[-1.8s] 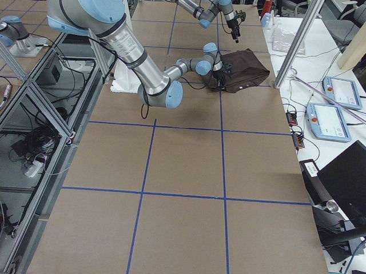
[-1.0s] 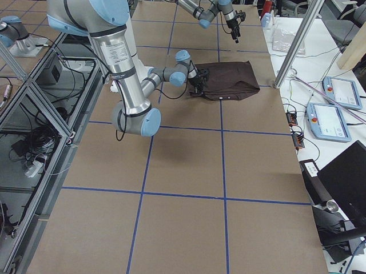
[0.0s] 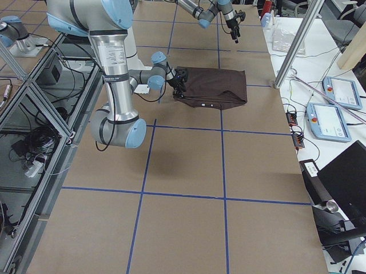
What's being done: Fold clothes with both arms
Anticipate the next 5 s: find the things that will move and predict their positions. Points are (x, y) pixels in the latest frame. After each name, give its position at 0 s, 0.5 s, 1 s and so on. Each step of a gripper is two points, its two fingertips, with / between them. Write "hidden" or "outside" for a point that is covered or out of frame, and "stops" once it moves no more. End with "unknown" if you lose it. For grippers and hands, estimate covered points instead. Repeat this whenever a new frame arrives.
robot's left gripper: (239, 38)/(237, 44) (238, 39)/(236, 45) (238, 39)/(236, 45) (238, 39)/(236, 45) (238, 39)/(236, 45) (238, 39)/(236, 45) (238, 39)/(236, 45) (238, 39)/(236, 45) (237, 40)/(235, 45) (220, 49)/(218, 52) (191, 59)/(192, 60)
robot's right gripper: (185, 92)/(184, 98) (180, 87)/(179, 94) (177, 89)/(176, 94) (176, 92)/(175, 97) (174, 93)/(173, 97) (174, 94)/(174, 94) (174, 95)/(174, 95) (168, 97)/(168, 97) (167, 89)/(166, 96) (173, 84)/(170, 97) (176, 84)/(173, 97)

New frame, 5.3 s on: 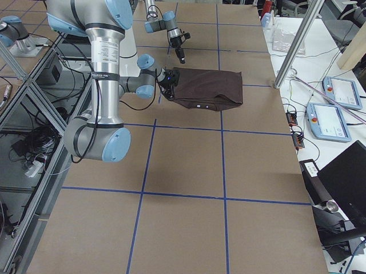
robot's left gripper: (182, 64)/(184, 65) (177, 67)/(179, 67) (174, 68)/(176, 68) stops
robot's right gripper: (177, 84)/(174, 97) (177, 84)/(174, 97) (177, 84)/(174, 98) (178, 85)/(174, 98) (178, 85)/(174, 98) (178, 85)/(174, 98) (178, 85)/(174, 98) (179, 83)/(175, 95) (181, 80)/(175, 89) (178, 88)/(173, 95) (176, 91)/(171, 98)

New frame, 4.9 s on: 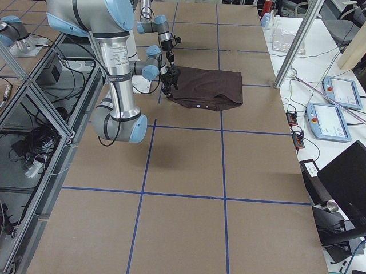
dark brown T-shirt: (206, 89) (206, 89) (206, 89) (206, 89) (205, 88) (196, 85) (187, 83) (186, 82) (190, 84) (194, 85) (194, 86)
robot's left gripper: (173, 69)/(173, 69) (173, 69)/(173, 69) (173, 68)/(173, 68) (173, 68)/(173, 68) (173, 68)/(173, 68) (171, 58)/(171, 58) (165, 42)/(165, 42) (172, 47)/(172, 47) (189, 49)/(189, 49) (202, 56)/(202, 56) (209, 63)/(209, 63)
robot's right gripper: (177, 90)/(172, 97) (175, 93)/(171, 100) (175, 95)/(171, 102) (174, 96)/(172, 100) (174, 95)/(173, 96) (172, 84)/(172, 84) (160, 72)/(160, 72) (169, 74)/(169, 75) (185, 76)/(185, 77) (199, 84)/(199, 84) (203, 88)/(203, 88)

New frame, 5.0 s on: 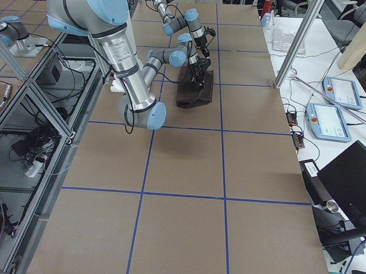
robot's left gripper: (209, 63)/(209, 63) (211, 68)/(211, 68) (211, 64)/(212, 66) (208, 56)/(209, 60) (208, 56)/(209, 60) (208, 55)/(209, 60) (208, 55)/(208, 60) (208, 60)/(210, 64) (210, 65)/(213, 68) (212, 69)/(216, 73) (213, 71)/(216, 75)
robot's right gripper: (203, 88)/(203, 88) (207, 91)/(206, 91) (210, 86)/(207, 90) (206, 75)/(201, 84) (199, 79)/(197, 87) (205, 85)/(203, 93) (224, 91)/(221, 98) (230, 86)/(228, 94) stops

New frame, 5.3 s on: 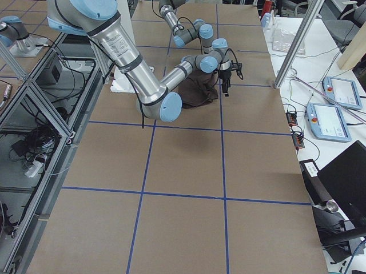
robot's left gripper: (212, 70)/(215, 74) (211, 69)/(214, 74) (210, 70)/(212, 75) (210, 72)/(211, 74) (215, 69)/(215, 69) (217, 65)/(217, 67) (213, 57)/(214, 63) (208, 65)/(209, 72) (211, 66)/(212, 73) (216, 64)/(218, 72) (222, 59)/(223, 67)

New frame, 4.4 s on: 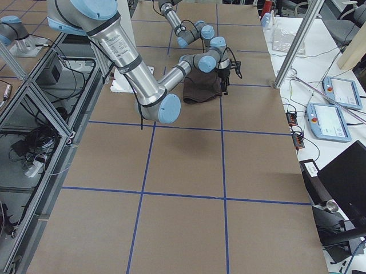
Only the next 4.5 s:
robot's left gripper: (215, 65)/(217, 72) (221, 60)/(222, 68) (224, 55)/(225, 62) (214, 38)/(212, 44) (211, 10)/(208, 17) outside/(204, 1) outside/(195, 1) stops
robot's right gripper: (228, 86)/(226, 95) (228, 86)/(226, 95) (226, 83)/(225, 93) (220, 89)/(220, 100) (212, 126)/(216, 141) (192, 174)/(195, 193) (184, 178)/(185, 198) (186, 173)/(187, 193) stops

